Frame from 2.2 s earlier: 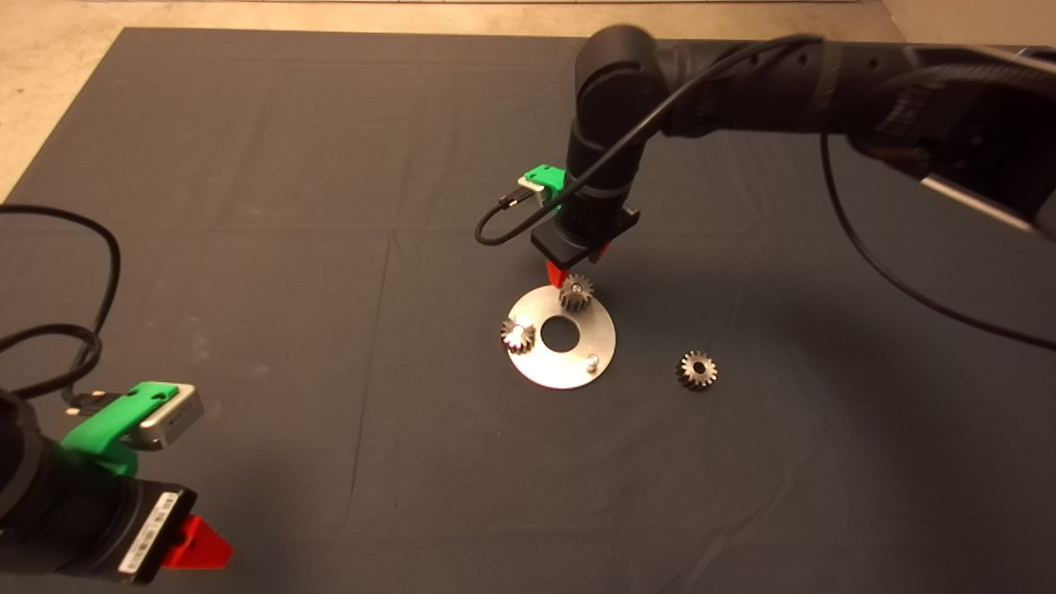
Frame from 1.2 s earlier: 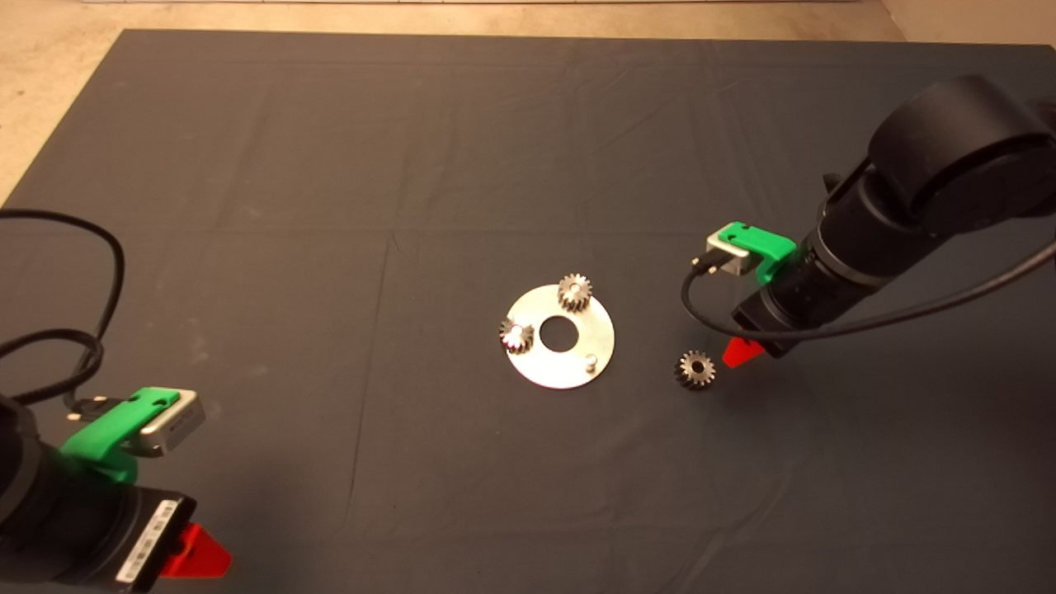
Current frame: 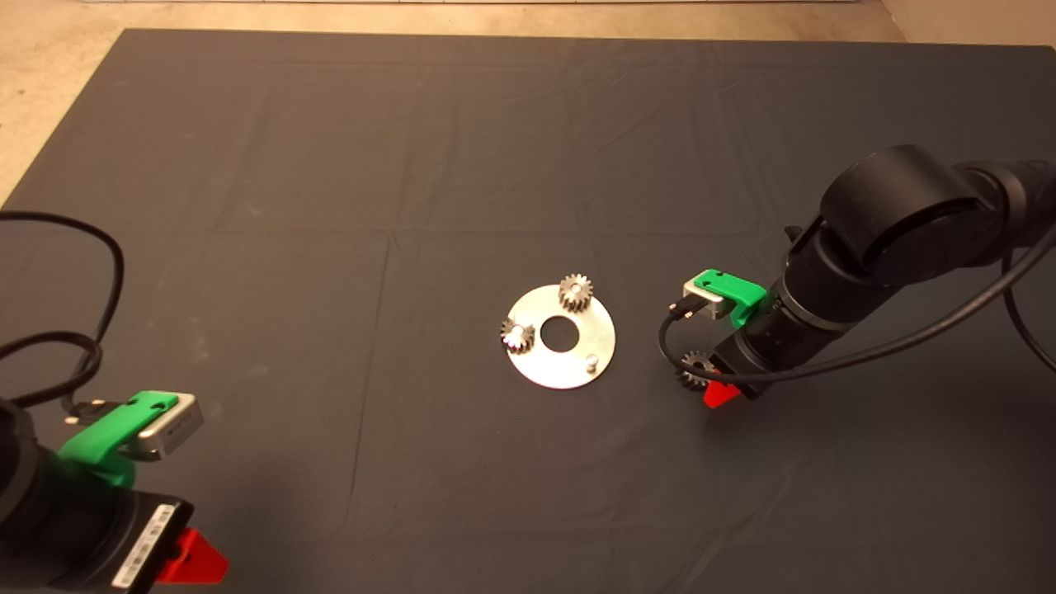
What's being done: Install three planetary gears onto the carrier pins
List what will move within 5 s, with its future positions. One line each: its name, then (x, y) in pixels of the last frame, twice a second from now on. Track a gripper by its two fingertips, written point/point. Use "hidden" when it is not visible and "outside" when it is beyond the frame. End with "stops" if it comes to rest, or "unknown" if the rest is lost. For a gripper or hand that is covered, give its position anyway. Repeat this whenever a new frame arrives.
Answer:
left gripper: (223, 579)/(228, 564) (220, 581)/(225, 566) (217, 583)/(222, 568) (214, 584)/(219, 569) (214, 583)/(219, 569) (213, 582)/(218, 569) (213, 582)/(218, 568) (210, 582)/(215, 567) (206, 581)/(211, 566) (200, 587)/(207, 571) (188, 590)/(195, 578)
right gripper: (708, 406)/(716, 368) (704, 400)/(714, 364) (701, 394)/(711, 360) (698, 390)/(710, 357) (698, 393)/(711, 360) (695, 390)/(709, 358) (687, 390)/(704, 357) stops

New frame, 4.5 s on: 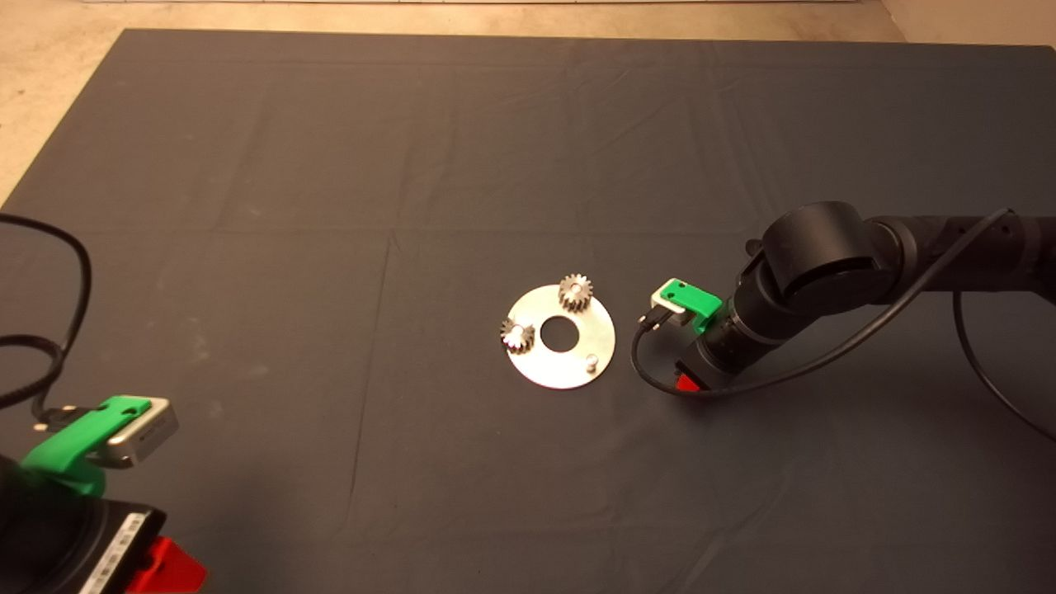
small steel gear: (696, 370) (695, 370) (693, 371) (693, 371) (690, 374) (661, 362) (630, 334) (615, 324) hidden hidden hidden
left gripper: (200, 587)/(206, 571) (187, 591)/(194, 578) (175, 592)/(182, 586) (175, 592)/(182, 586) (175, 592)/(182, 587) (130, 592)/(137, 592) outside outside outside outside outside
right gripper: (680, 388)/(698, 360) (681, 388)/(698, 361) (681, 388)/(698, 361) (681, 388)/(698, 361) (679, 391)/(695, 364) (651, 379)/(667, 352) (620, 347)/(638, 322) (605, 336)/(625, 312) (589, 347)/(608, 323) (577, 355)/(596, 332) (574, 356)/(594, 333)

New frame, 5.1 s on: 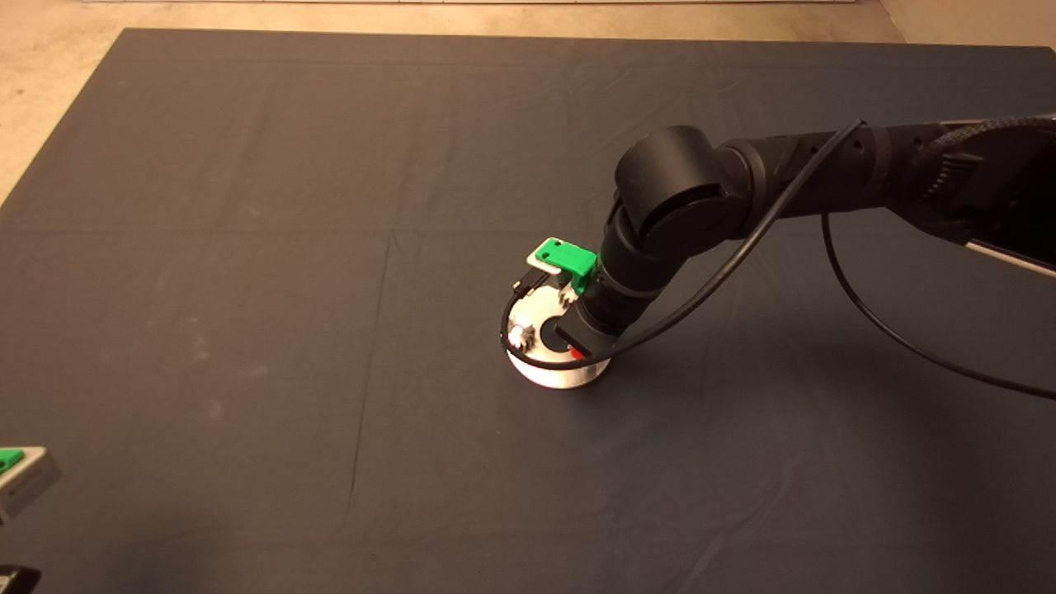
right gripper: (574, 356)/(594, 333) (574, 360)/(594, 336) (579, 363)/(599, 340) (583, 364)/(602, 341) (584, 366)/(604, 343) (584, 369)/(604, 346) stops

